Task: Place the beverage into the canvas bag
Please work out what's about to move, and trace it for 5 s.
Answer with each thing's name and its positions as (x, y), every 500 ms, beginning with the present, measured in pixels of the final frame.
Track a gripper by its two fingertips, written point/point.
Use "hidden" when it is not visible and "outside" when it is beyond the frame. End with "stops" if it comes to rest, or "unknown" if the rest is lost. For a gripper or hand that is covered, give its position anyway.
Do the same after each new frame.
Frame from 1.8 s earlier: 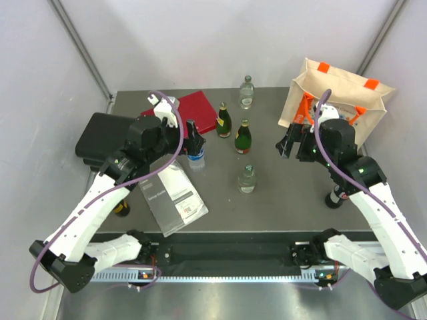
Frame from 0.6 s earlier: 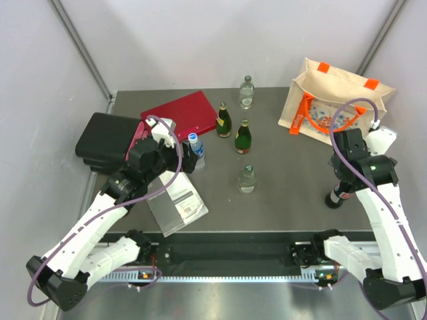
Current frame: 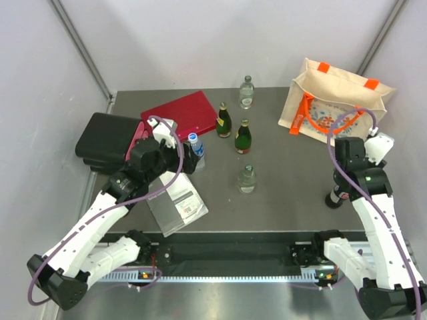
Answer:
dark cola bottle with red cap: (341, 192) (338, 189) (316, 168) (304, 157) (302, 155) (302, 155) (302, 155) (302, 155) (306, 148) (317, 99) (319, 90)
robot's right gripper: (351, 168)/(365, 177) (350, 163)/(358, 167) (324, 146)/(331, 148) (307, 133)/(314, 133) (301, 125)/(317, 125) (299, 133)/(314, 134) (303, 132)/(315, 132) (303, 135)/(315, 135) (307, 130)/(314, 130) (323, 72)/(332, 71) (327, 29)/(337, 28)

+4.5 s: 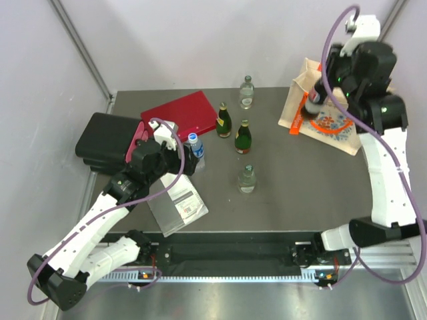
dark cola bottle with red cap: (318, 94) (319, 90) (320, 85) (319, 85) (312, 90) (310, 94) stops
robot's right gripper: (324, 65)/(334, 64) (327, 30)/(336, 29) (338, 39)/(347, 39) (318, 62)/(325, 60) (310, 70)/(317, 69) (308, 78)/(314, 77) (307, 78)/(313, 77) (315, 65)/(328, 65) (321, 65)/(337, 68) (248, 107)/(265, 104) (235, 127)/(250, 122)

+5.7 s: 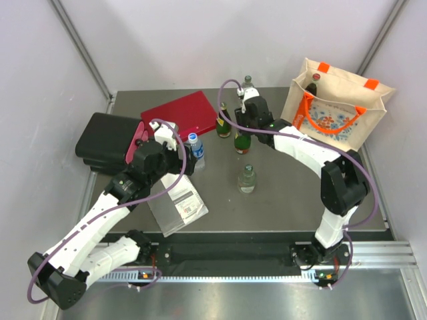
green glass bottle: (243, 139) (249, 144) (274, 131) (303, 95) (330, 76) (339, 74) (333, 85) (328, 94) (326, 101) hidden hidden
robot's right gripper: (239, 127)/(246, 125) (245, 130)/(252, 128) (273, 124)/(280, 123) (306, 72)/(314, 71) (343, 54)/(351, 55) (347, 54)/(355, 54) (337, 64)/(344, 63) (327, 84)/(333, 83) (324, 88)/(331, 87) (321, 94)/(327, 94) (322, 94)/(328, 94)

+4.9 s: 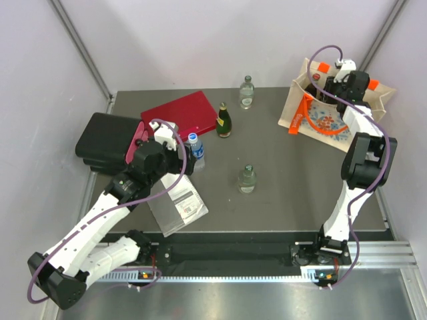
clear glass bottle: (247, 93) (247, 93) (247, 93) (247, 93) (247, 93) (247, 93) (247, 93) (247, 93) (248, 97) (261, 120) (280, 142)
robot's right gripper: (322, 94)/(328, 94) (321, 94)/(328, 94) (321, 94)/(328, 94) (325, 86)/(336, 86) (332, 70)/(344, 72) (269, 57)/(287, 55) (238, 82)/(258, 77) (235, 80)/(253, 75) (243, 81)/(247, 80) (258, 107)/(263, 105) (277, 130)/(283, 128)

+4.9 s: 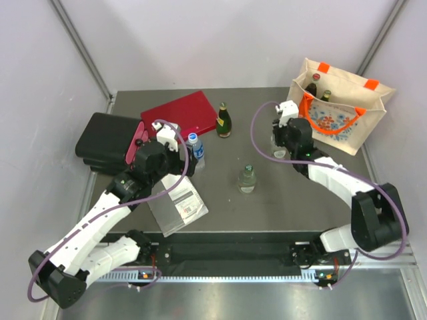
clear glass bottle: (279, 143) (286, 134) (314, 108) (345, 84) (359, 82) (359, 92) hidden hidden hidden hidden (345, 119)
robot's right gripper: (276, 130)/(281, 128) (281, 126)/(288, 124) (321, 81)/(328, 81) (358, 56)/(366, 57) (369, 60)/(377, 61) (367, 72)/(374, 73) (356, 92)/(363, 93) (353, 97)/(359, 98) (348, 103)/(354, 104) (348, 102)/(354, 103) (353, 84)/(367, 88)

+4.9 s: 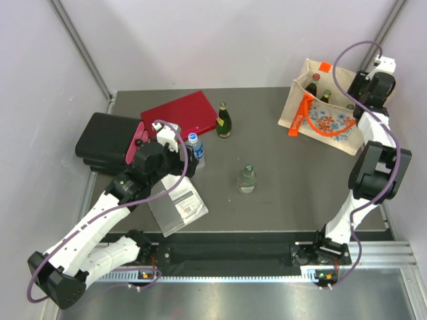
clear glass bottle: (247, 180) (247, 180) (247, 180) (247, 180) (247, 180) (251, 179) (271, 161) (310, 120) (348, 91) (351, 87) (356, 85)
robot's right gripper: (352, 86)/(365, 90) (357, 67)/(373, 73) (263, 133)/(281, 131) (241, 163)/(260, 157) (237, 172)/(251, 166) (245, 167)/(251, 165) (272, 151)/(279, 150) (312, 96)/(321, 96) (358, 66)/(366, 67) (360, 64)/(367, 65) (364, 63)/(372, 64)

